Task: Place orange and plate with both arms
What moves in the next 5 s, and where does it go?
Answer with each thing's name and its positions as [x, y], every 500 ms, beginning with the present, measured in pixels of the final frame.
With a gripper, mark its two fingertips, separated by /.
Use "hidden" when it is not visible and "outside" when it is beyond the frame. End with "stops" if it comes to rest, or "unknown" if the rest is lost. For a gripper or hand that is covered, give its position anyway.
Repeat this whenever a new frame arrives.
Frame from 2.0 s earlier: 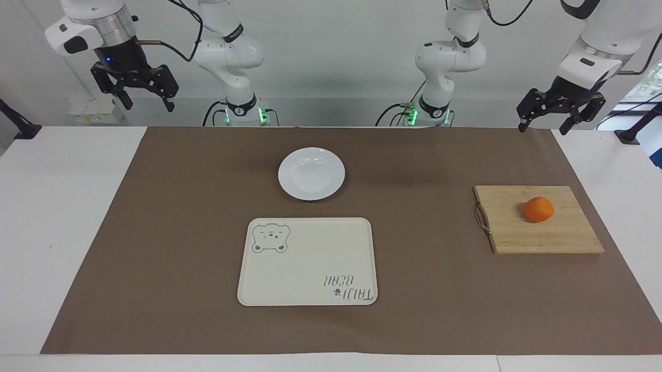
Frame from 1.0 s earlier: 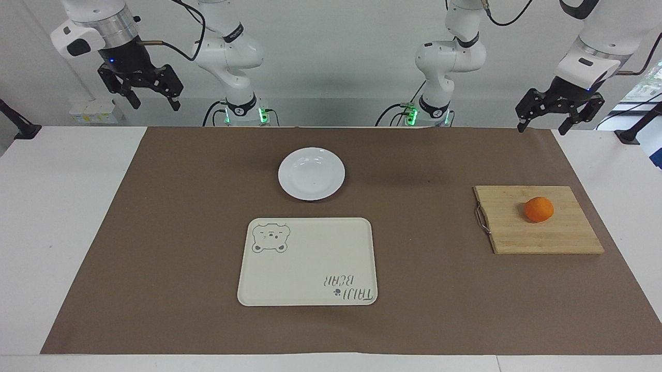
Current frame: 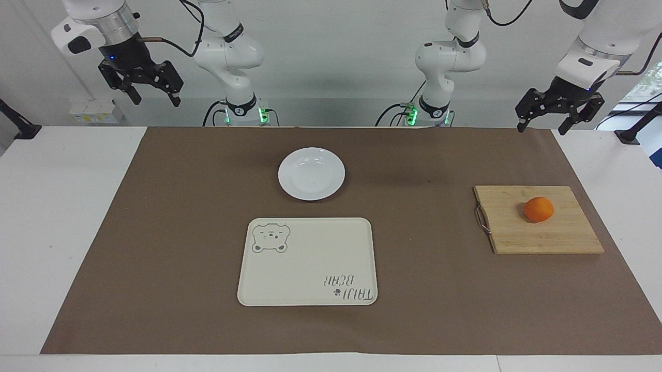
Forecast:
orange: [538, 209] [538, 209] [538, 209] [538, 209] [538, 209] [538, 209] [538, 209] [538, 210] [539, 209] [540, 208] [510, 206]
robot's left gripper: [523, 129]/[562, 131] [523, 129]/[562, 131] [526, 132]/[565, 133] [540, 141]/[578, 141] [542, 153]/[579, 154] [540, 180]/[573, 181] [537, 203]/[566, 204] [531, 210]/[558, 210] [532, 211]/[553, 211] [530, 208]/[552, 209] [473, 206]/[497, 211]

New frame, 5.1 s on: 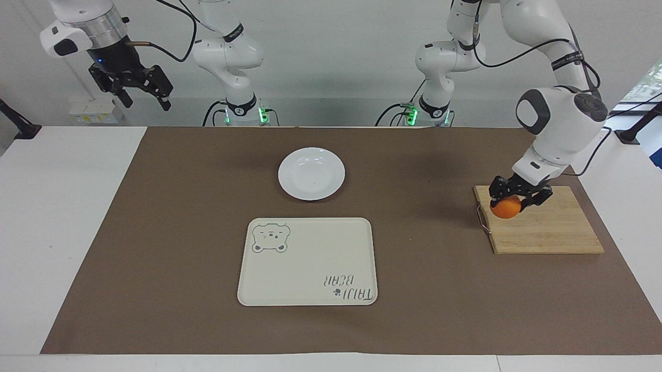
orange: [506, 206] [381, 194] [337, 181] [318, 176] stops
robot's left gripper: [463, 206]/[487, 211] [374, 195]/[396, 200] [318, 177]/[339, 183] [302, 175]/[327, 181] [315, 167]/[342, 173] [386, 188]/[416, 190] [448, 188]/[480, 191] [485, 159]/[520, 161] [514, 141]/[552, 143] stops
robot's right gripper: [131, 104]/[166, 108] [131, 104]/[166, 108] [131, 105]/[166, 108] [129, 104]/[165, 108] [131, 104]/[166, 107] [144, 115]/[179, 115] [205, 157]/[234, 151] [243, 178]/[264, 168] [264, 182]/[280, 171] [273, 177]/[287, 166] [280, 174]/[294, 163]

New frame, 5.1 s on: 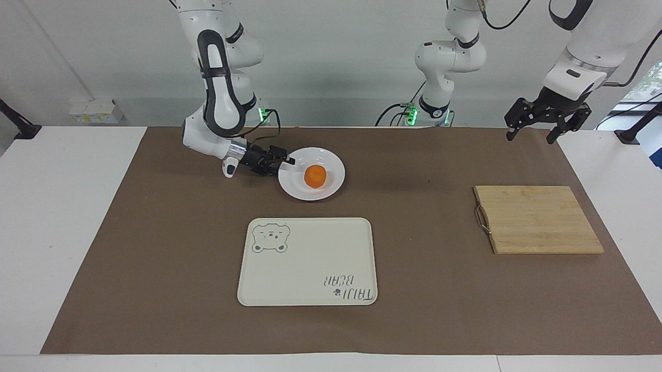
orange: [316, 176] [316, 176] [320, 174] [319, 176] [318, 176] [317, 212] [317, 241] [314, 247] [311, 249] stops
white plate: [311, 173] [311, 173] [313, 173] [313, 173] [313, 174] [313, 208] [313, 236] [310, 242] stops
robot's right gripper: [281, 173]/[294, 163] [289, 170]/[294, 167] [291, 169]/[292, 169] [292, 167]/[292, 167] [291, 174]/[292, 174] [290, 198]/[291, 198] [288, 228]/[289, 228] [283, 232]/[284, 232] [283, 234]/[283, 233] [273, 235]/[281, 234] [233, 226]/[254, 224]

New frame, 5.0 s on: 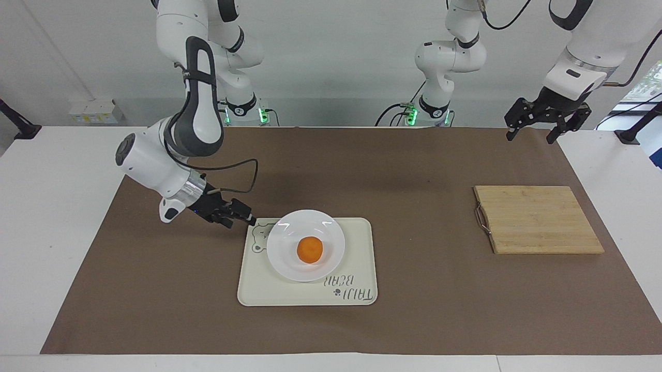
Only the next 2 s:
robot's right gripper: [234, 226]/[255, 224] [196, 192]/[225, 192] [149, 148]/[182, 152] [141, 130]/[176, 133] [135, 106]/[173, 108]

